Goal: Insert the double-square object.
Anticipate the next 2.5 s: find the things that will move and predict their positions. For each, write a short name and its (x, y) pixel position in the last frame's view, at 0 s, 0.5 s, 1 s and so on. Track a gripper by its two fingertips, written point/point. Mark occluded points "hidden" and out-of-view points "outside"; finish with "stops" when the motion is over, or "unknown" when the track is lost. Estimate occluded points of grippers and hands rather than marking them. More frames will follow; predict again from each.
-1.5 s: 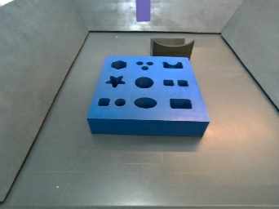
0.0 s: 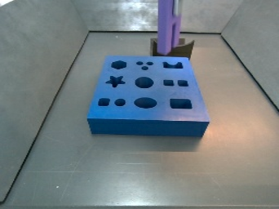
purple double-square peg: (169, 24) (167, 46) (169, 48) (181, 62) (182, 62) (179, 70)
robot gripper: (177, 15)/(165, 13) (172, 44)/(163, 38) (172, 46)/(167, 41) (184, 61)/(180, 55) (184, 60)/(181, 55) (181, 70)/(179, 64)

